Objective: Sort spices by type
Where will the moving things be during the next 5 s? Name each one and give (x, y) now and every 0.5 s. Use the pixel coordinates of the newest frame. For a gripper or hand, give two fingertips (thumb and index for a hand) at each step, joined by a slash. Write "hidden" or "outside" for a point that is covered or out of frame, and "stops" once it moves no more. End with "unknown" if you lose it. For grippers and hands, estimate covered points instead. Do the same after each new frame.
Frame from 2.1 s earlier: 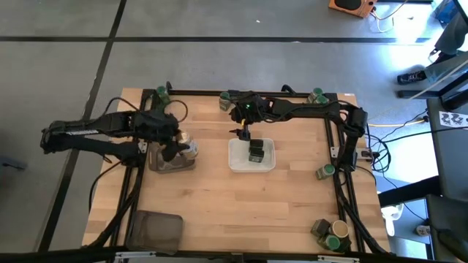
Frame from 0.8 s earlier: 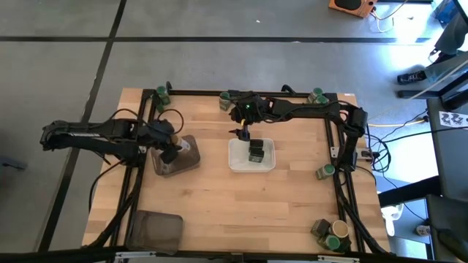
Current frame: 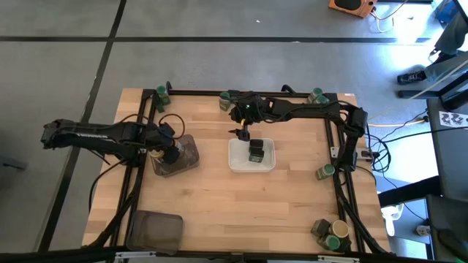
spice jar with green lid: (225, 102) (225, 102) (225, 102) (225, 102) (225, 102) (225, 102) (225, 102) (225, 102) (225, 104) (224, 107) (222, 113)
hand on the right: outside outside outside (255, 260)/(259, 245) (254, 259)/(259, 246) (265, 258)/(270, 243) (275, 255)/(281, 238) stops
robot's left gripper: (171, 140)/(178, 149) (173, 136)/(181, 147) (190, 117)/(197, 130) (190, 106)/(198, 118) (195, 105)/(204, 116) (210, 97)/(219, 107) (221, 92)/(231, 102) (220, 91)/(230, 99) (222, 90)/(232, 98) (226, 95)/(231, 101) (223, 106)/(227, 114)
robot's right gripper: (229, 131)/(230, 115) (229, 131)/(230, 115) (229, 123)/(232, 106) (231, 106)/(235, 91) (231, 108)/(236, 94) (237, 105)/(242, 89) (250, 104)/(255, 90) stops

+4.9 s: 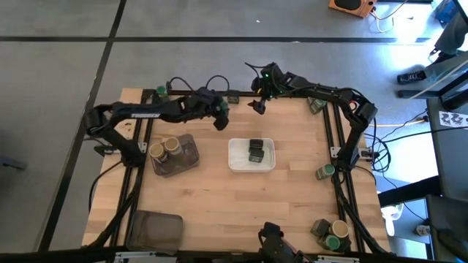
gray translucent tray: (156, 232) (156, 232) (156, 232) (156, 231) (156, 231) (156, 230) (156, 226) (156, 225) stops
spice jar with green lid: (223, 110) (210, 139) (192, 175) (179, 192) (168, 204) (156, 216) (155, 214) (155, 213) (156, 213) (158, 211) (160, 210)
robot's left gripper: (224, 102)/(229, 110) (213, 130)/(216, 140) (196, 166)/(197, 176) (180, 197)/(180, 207) (172, 211)/(174, 221) (159, 210)/(162, 220) (159, 207)/(161, 217) (158, 206)/(161, 216) (159, 206)/(161, 216) (162, 204)/(164, 216) (162, 200)/(165, 215)

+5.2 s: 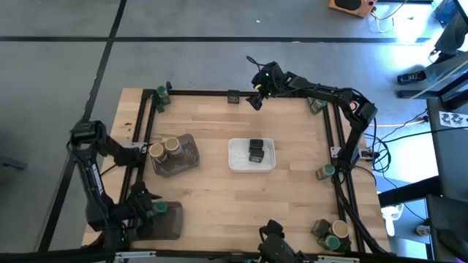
gray translucent tray: (156, 221) (157, 219) (157, 219) (157, 219) (157, 218) (157, 215) (156, 211) stops
spice jar with green lid: (160, 210) (164, 212) (165, 213) (165, 213) (165, 211) (165, 209) (165, 206) (165, 205) (172, 190) (190, 176) (205, 170)
hand on the right: (275, 254)/(282, 237) (275, 254)/(282, 237) (275, 254)/(282, 237) (274, 254)/(281, 239) (274, 254)/(281, 239) (274, 254)/(281, 239) (274, 254)/(281, 239) (274, 254)/(281, 239) (269, 260)/(275, 247) outside outside
robot's left gripper: (161, 198)/(164, 213) (164, 191)/(167, 206) (174, 205)/(176, 220) (169, 205)/(172, 219) (164, 202)/(166, 216) (164, 202)/(167, 215) (166, 203)/(168, 215) (165, 204)/(167, 213) (171, 188)/(174, 197) (195, 170)/(197, 180) (208, 163)/(210, 172)
robot's right gripper: (247, 99)/(254, 88) (247, 99)/(254, 88) (247, 99)/(254, 88) (246, 101)/(253, 89) (247, 101)/(253, 89) (247, 102)/(253, 90) (247, 102)/(253, 90) (247, 101)/(254, 90) (244, 106)/(250, 94) (234, 129)/(236, 115) (228, 149)/(226, 133)

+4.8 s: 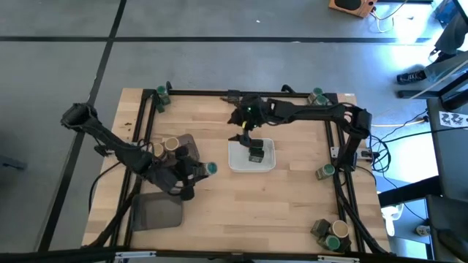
spice jar with green lid: (203, 171) (209, 168) (214, 171) (217, 172) (218, 171) (218, 169) (217, 170) (217, 173) stops
robot's left gripper: (207, 166)/(208, 175) (212, 164)/(214, 173) (219, 168)/(221, 177) (220, 167)/(222, 176) (220, 166)/(222, 176) (214, 168)/(216, 181) (205, 166)/(208, 179) (207, 165)/(210, 178) (215, 164)/(216, 177) (220, 164)/(220, 177) (222, 166)/(222, 175)
robot's right gripper: (228, 141)/(228, 125) (231, 165)/(227, 149) (228, 177)/(224, 160) (224, 177)/(220, 163) (221, 173)/(218, 163) (220, 174)/(218, 164) (217, 175)/(215, 165) (217, 180)/(214, 163) (232, 178)/(228, 159) stops

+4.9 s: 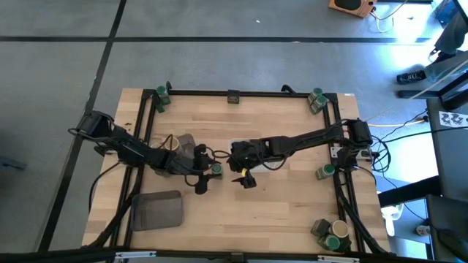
spice jar with green lid: (217, 172) (204, 176) (179, 193) (164, 203) (166, 203) (170, 201) stops
robot's left gripper: (222, 165)/(222, 175) (208, 169)/(207, 180) (184, 185)/(182, 194) (166, 197)/(166, 206) (170, 196)/(170, 206) (176, 193)/(177, 203) (174, 192)/(176, 207) (175, 160)/(181, 175) (175, 120)/(187, 130) (173, 90)/(185, 96) (157, 70)/(170, 75)
robot's right gripper: (232, 181)/(228, 163) (234, 181)/(229, 163) (230, 180)/(227, 162) (227, 180)/(223, 161) (222, 168)/(222, 149) (220, 164)/(221, 145) (220, 164)/(221, 146) (223, 168)/(222, 149) (237, 142)/(237, 123) (242, 124)/(246, 108) (244, 126)/(247, 110)

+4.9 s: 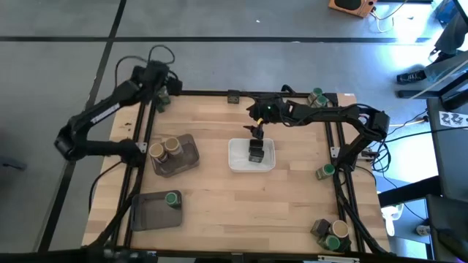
spice jar with green lid: (164, 96) (164, 96) (164, 96) (164, 96) (163, 97) (166, 103) (167, 104) (168, 105) (170, 105) (171, 105) hidden
robot's left gripper: (157, 72)/(170, 77) (161, 78)/(174, 82) (159, 82)/(170, 87) (158, 85)/(168, 93) (159, 88)/(168, 96) (167, 95)/(176, 102) (164, 95)/(174, 102) (162, 100)/(173, 105) (166, 103)/(176, 108) (169, 105)/(178, 111) (180, 101)/(185, 107)

